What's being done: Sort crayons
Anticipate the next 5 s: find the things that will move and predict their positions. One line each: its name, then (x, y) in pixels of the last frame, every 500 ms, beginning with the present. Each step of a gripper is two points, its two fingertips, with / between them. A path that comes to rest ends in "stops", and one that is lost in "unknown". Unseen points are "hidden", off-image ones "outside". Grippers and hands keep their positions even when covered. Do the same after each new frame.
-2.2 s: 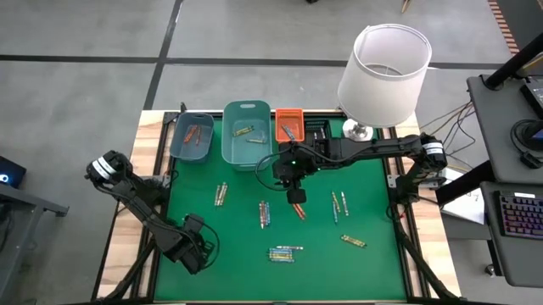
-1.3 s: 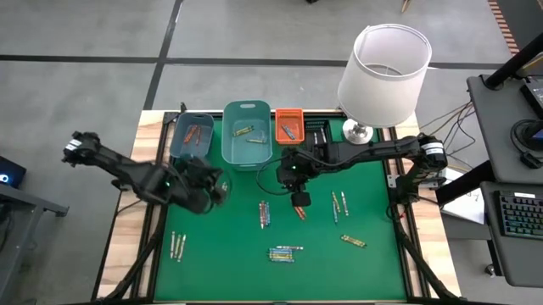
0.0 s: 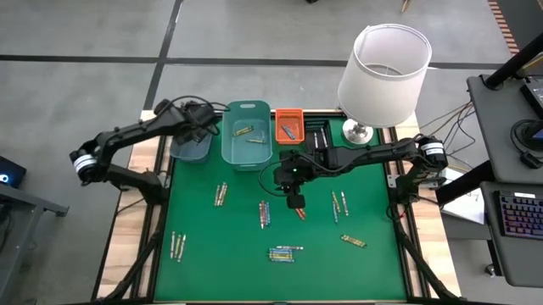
robot's left gripper: (180, 117)/(180, 117) (183, 121)/(184, 121) (187, 121)/(188, 122) (196, 126)/(197, 127) (203, 126)/(205, 127) (203, 125)/(205, 127) (201, 120)/(206, 124) (221, 127)/(226, 131) (250, 160)/(252, 166) (253, 160)/(256, 166) (254, 158)/(256, 164)
robot's right gripper: (276, 189)/(275, 184) (275, 189)/(274, 184) (274, 189)/(274, 184) (274, 189)/(274, 184) (274, 189)/(274, 184) (274, 189)/(274, 184) (281, 188)/(281, 183) (308, 197)/(309, 193) (332, 211)/(334, 206) (344, 205)/(348, 202) (343, 201)/(347, 199)

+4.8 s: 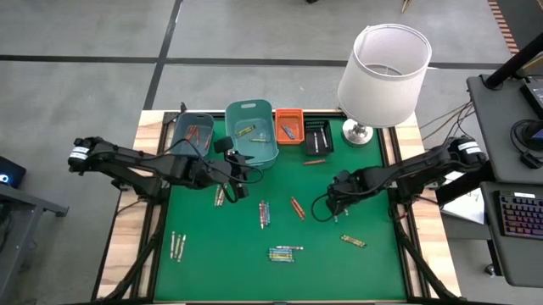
robot's left gripper: (254, 158)/(256, 164) (254, 158)/(256, 164) (254, 157)/(257, 164) (255, 157)/(257, 163) (253, 158)/(256, 164) (253, 158)/(256, 164) (238, 169)/(241, 174) (219, 197)/(223, 202) (199, 236)/(205, 238) (187, 245)/(192, 248) (205, 222)/(209, 225)
robot's right gripper: (342, 201)/(346, 198) (344, 202)/(347, 200) (345, 198)/(346, 198) (320, 156)/(320, 156) (310, 132)/(310, 132) (309, 134)/(312, 133) (304, 135)/(311, 132) (295, 137)/(301, 132) (295, 140)/(300, 135) stops

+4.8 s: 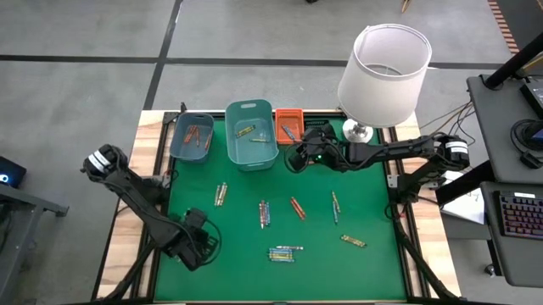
robot's left gripper: (199, 231)/(204, 234) (212, 203)/(215, 205) (216, 189)/(220, 191) (215, 187)/(220, 191) (215, 188)/(218, 190) (217, 189)/(217, 189) (248, 173)/(248, 173) (246, 138)/(246, 138) (253, 108)/(253, 108) (258, 123)/(258, 123) (253, 122)/(255, 124)
robot's right gripper: (294, 141)/(300, 136) (294, 142)/(300, 136) (294, 142)/(299, 136) (294, 142)/(300, 137) (294, 142)/(300, 137) (295, 143)/(301, 137) (278, 159)/(282, 152) (264, 173)/(265, 165) (269, 174)/(269, 165) stops

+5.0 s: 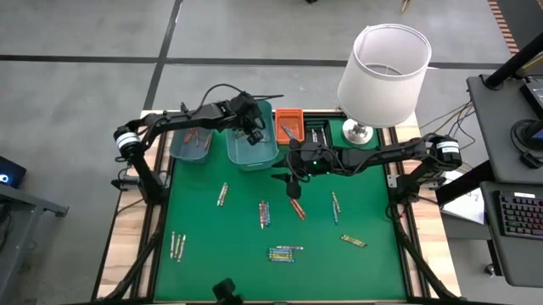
robot's left gripper: (253, 122)/(255, 124) (259, 128)/(261, 132) (254, 151)/(255, 155) (252, 151)/(253, 155) (252, 149)/(253, 153) stops
robot's right gripper: (271, 176)/(272, 167) (282, 180)/(284, 173) (317, 193)/(321, 188) (332, 207)/(338, 202) (332, 222)/(340, 219) (329, 221)/(336, 218) (329, 222)/(336, 219) (332, 222)/(338, 219) (330, 224)/(334, 221) (330, 222)/(330, 222) (308, 182)/(308, 182)

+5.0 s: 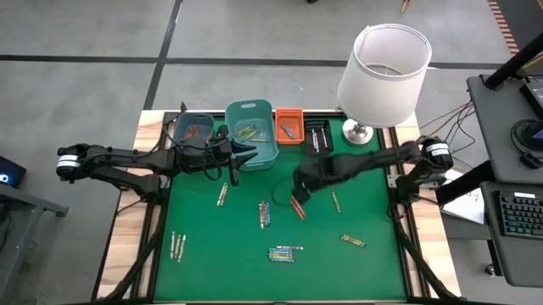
robot's left gripper: (256, 149)/(257, 153) (254, 146)/(255, 150) (253, 147)/(255, 151) (254, 149)/(255, 153) (255, 165)/(256, 168) (250, 192)/(250, 195) (224, 237)/(226, 238) (202, 250)/(204, 251) (186, 243)/(188, 244) (182, 244)/(184, 245) (180, 242)/(185, 245)
robot's right gripper: (308, 182)/(308, 182) (296, 130)/(296, 130) (292, 130)/(293, 130) (292, 131)/(294, 129) (288, 130)/(292, 126) (281, 142)/(284, 136) (276, 170)/(278, 164) (277, 187)/(278, 181) (274, 191)/(275, 185) (276, 197)/(277, 191) (274, 199)/(275, 193)

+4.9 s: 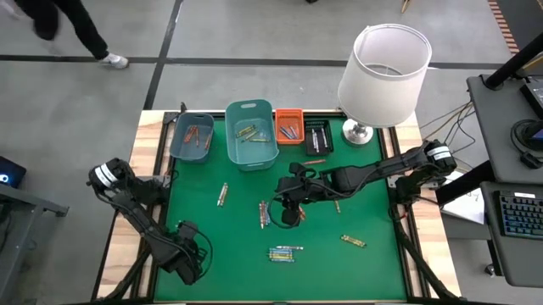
white crayon: hidden hidden hidden hidden hidden (225, 233) (244, 218) (258, 204) (257, 203) (259, 203) (261, 203)
robot's left gripper: (180, 242)/(185, 245) (180, 241)/(185, 244) (181, 242)/(186, 245) (184, 242)/(187, 244) (187, 243)/(188, 243) (227, 234)/(227, 234) (245, 218)/(245, 218) (257, 206)/(257, 206) (255, 203)/(255, 203) (259, 204)/(259, 204) (261, 203)/(262, 206)
robot's right gripper: (274, 198)/(275, 193) (273, 202)/(274, 196) (272, 201)/(273, 196) (271, 201)/(272, 196) (271, 201)/(272, 196) (267, 206)/(268, 200) (256, 223)/(254, 216) (253, 221)/(252, 212) (257, 220)/(256, 211) (255, 213)/(255, 204) (255, 209)/(255, 207)

